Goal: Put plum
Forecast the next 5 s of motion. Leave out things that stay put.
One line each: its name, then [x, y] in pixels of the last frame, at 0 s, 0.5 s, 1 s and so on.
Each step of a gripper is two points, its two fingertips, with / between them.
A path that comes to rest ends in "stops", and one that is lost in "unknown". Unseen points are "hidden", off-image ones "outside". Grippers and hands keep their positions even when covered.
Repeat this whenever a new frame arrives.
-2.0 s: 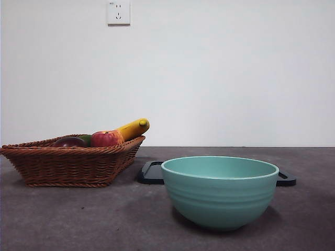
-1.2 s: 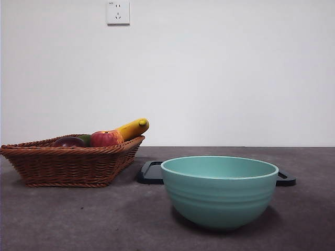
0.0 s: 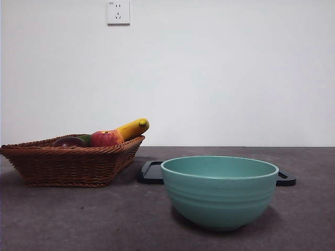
dark purple plum: [70, 151] [70, 151] [70, 151] [70, 151] [70, 151] [70, 151] [70, 151] [70, 151] [85, 99] [159, 61] [210, 143]
left gripper: outside outside outside outside [34, 63]/[71, 43] [51, 122]/[87, 115] [57, 150]/[90, 149] [60, 155]/[85, 153] [71, 97]/[101, 101] [136, 65]/[178, 57] [189, 143]/[233, 144]

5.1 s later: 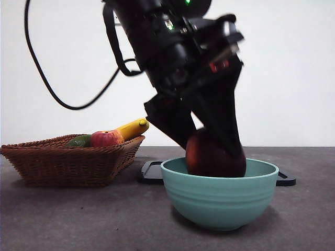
dark purple plum: [216, 154] [217, 177] [219, 182] [220, 182] [220, 182] [220, 182] [220, 182] [220, 182] [220, 181] [216, 165] [207, 113]
teal bowl: [220, 191] [220, 191] [220, 191] [220, 191] [220, 191] [220, 191] [220, 191] [220, 191] [219, 191] [216, 174] [206, 120]
left gripper: [196, 154]/[239, 156] [199, 177]/[243, 182] [199, 175]/[248, 180] [192, 94]/[231, 86] [105, 16]/[136, 0] [50, 49]/[68, 0] [43, 55]/[62, 0] stops
right gripper: outside outside outside outside outside outside outside [263, 94]/[299, 124] [243, 166]/[267, 169] [242, 162]/[252, 163] [231, 112]/[238, 113]

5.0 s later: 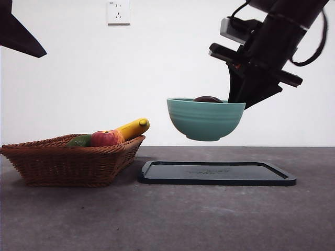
dark purple plum: [207, 111] [205, 147] [204, 151] [204, 151] [204, 151] [204, 151] [204, 151] [204, 151] [204, 151] [204, 151] [202, 150]
teal bowl: [206, 118] [204, 152] [204, 157] [204, 157] [204, 157] [204, 157] [204, 157] [204, 157] [204, 157] [204, 157] [200, 155]
left gripper: [44, 55]/[62, 0] [44, 55]/[62, 0] [45, 55]/[62, 0] [45, 55]/[63, 0] [48, 53]/[66, 0] [54, 50]/[75, 0] [62, 45]/[85, 0] [120, 32]/[149, 0] [174, 77]/[201, 59] [189, 135]/[218, 127] [191, 153]/[219, 149]
right gripper: [231, 110]/[239, 111] [226, 144]/[233, 145] [228, 121]/[245, 124] [267, 16]/[286, 24] [306, 3]/[322, 20] [317, 6]/[332, 27] [317, 6]/[332, 27] [317, 6]/[332, 27] [317, 6]/[332, 27] [317, 6]/[332, 27] [316, 4]/[331, 26]

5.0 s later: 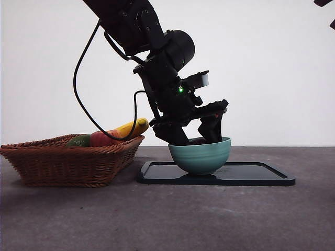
dark purple plum: [202, 150] [203, 148] [205, 82] hidden hidden [60, 109] [69, 144] [70, 149] stops
left gripper: [191, 153]/[219, 149] [193, 148]/[216, 147] [193, 81]/[219, 77] outside outside [47, 103]/[78, 103] [59, 139]/[87, 139] [58, 143]/[92, 141] [64, 99]/[100, 84] [54, 63]/[84, 20] [45, 56]/[72, 0]
right gripper: [316, 4]/[331, 26] [316, 4]/[331, 26] [316, 4]/[331, 26] [316, 4]/[331, 26] [316, 4]/[331, 26] [316, 4]/[331, 26] [316, 4]/[331, 26] [316, 4]/[331, 26] [314, 1]/[327, 23] [312, 0]/[325, 21] [304, 0]/[320, 21]

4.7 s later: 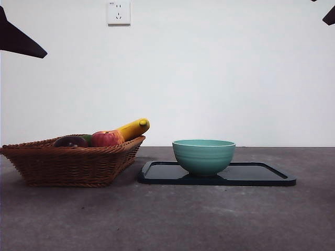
teal bowl: [204, 157] [204, 157] [204, 157] [204, 157] [204, 157] [207, 155] [214, 98] [220, 38] [217, 128] [220, 182] [219, 192]
right gripper: [312, 0]/[325, 21] [299, 1]/[318, 21] [285, 4]/[309, 23] [236, 66]/[260, 76] [221, 134]/[243, 140] [230, 150]/[236, 152] [239, 93]/[245, 94] [250, 35]/[258, 37] [246, 117]/[255, 117] [247, 169]/[256, 169] [234, 141]/[254, 146]

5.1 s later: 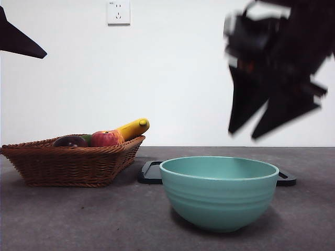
left gripper: [45, 56]/[71, 0] [45, 56]/[71, 0] [42, 58]/[68, 0] [41, 60]/[66, 0] [47, 44]/[59, 19] [51, 36]/[55, 29] [51, 35]/[55, 30] [51, 34]/[54, 29] outside outside outside
right gripper: [231, 132]/[254, 138] [257, 8]/[280, 19] outside outside outside outside outside outside outside outside outside

